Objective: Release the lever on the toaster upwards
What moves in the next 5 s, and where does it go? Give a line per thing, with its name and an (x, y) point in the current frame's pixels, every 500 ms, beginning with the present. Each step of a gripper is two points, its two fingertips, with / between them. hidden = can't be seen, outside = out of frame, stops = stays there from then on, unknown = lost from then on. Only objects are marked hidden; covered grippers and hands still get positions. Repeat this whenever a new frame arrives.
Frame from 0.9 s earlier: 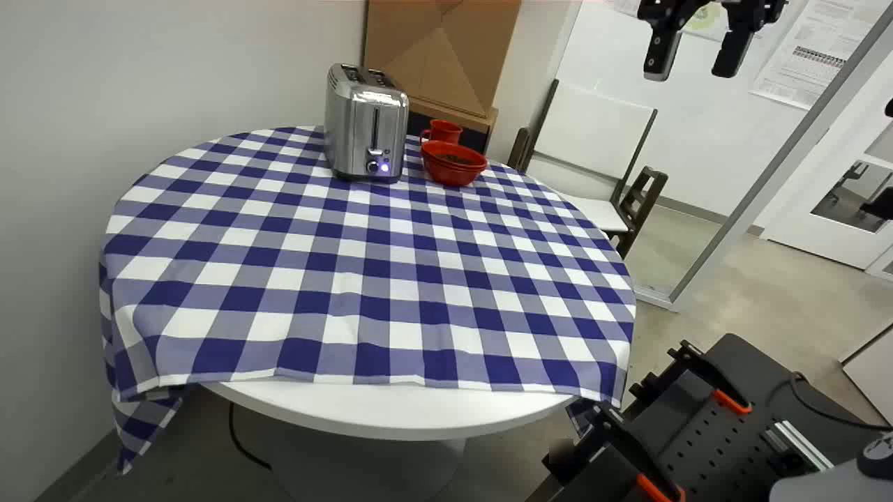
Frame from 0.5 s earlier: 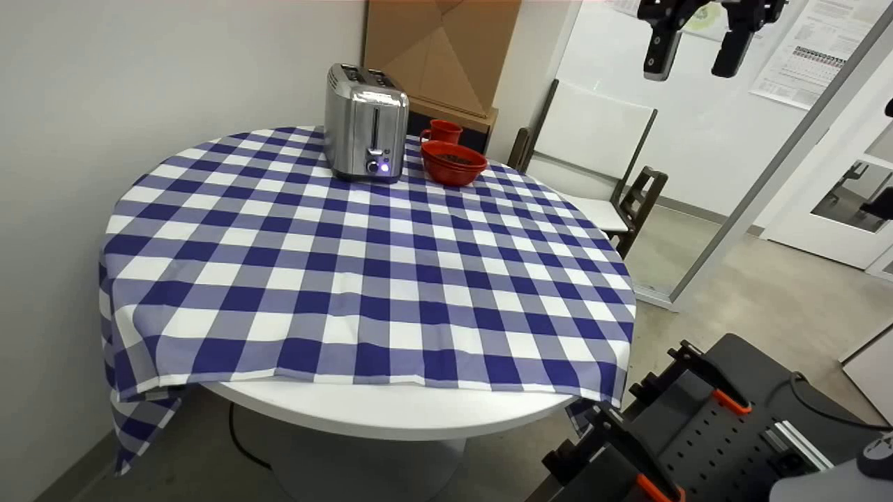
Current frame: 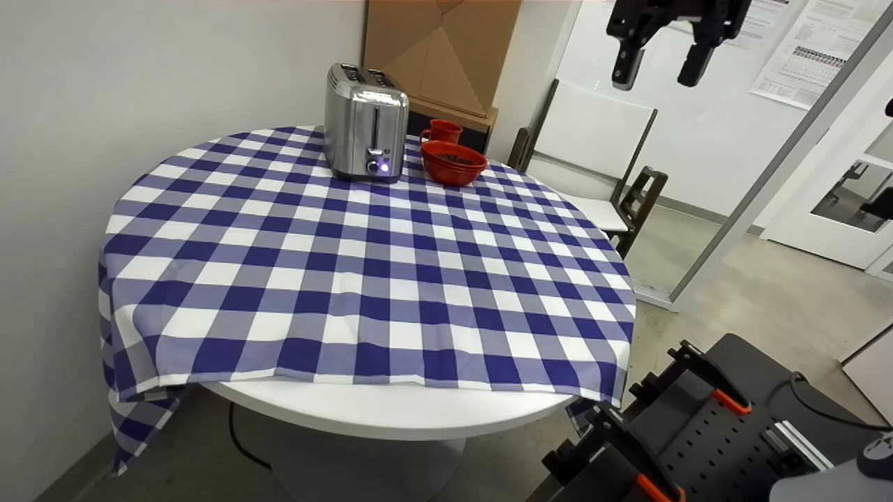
gripper: (682, 84)/(622, 88) (615, 125)/(566, 135) (549, 163)/(506, 169) (492, 173)/(449, 176) (460, 175)/(418, 177) (448, 177)/(407, 179) (438, 179)/(397, 178) (432, 179)/(392, 176) (427, 180)/(387, 175) stops

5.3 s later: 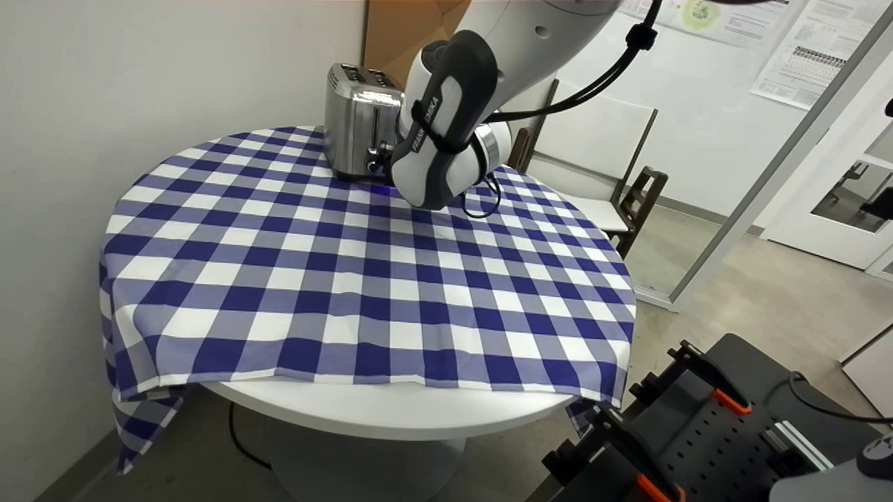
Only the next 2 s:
toaster lever: (375, 152) (378, 122) stops
gripper: (427, 178)/(387, 172) (424, 179)/(385, 171) (417, 197)/(376, 193) (449, 188)/(403, 187) (500, 185)/(449, 188)

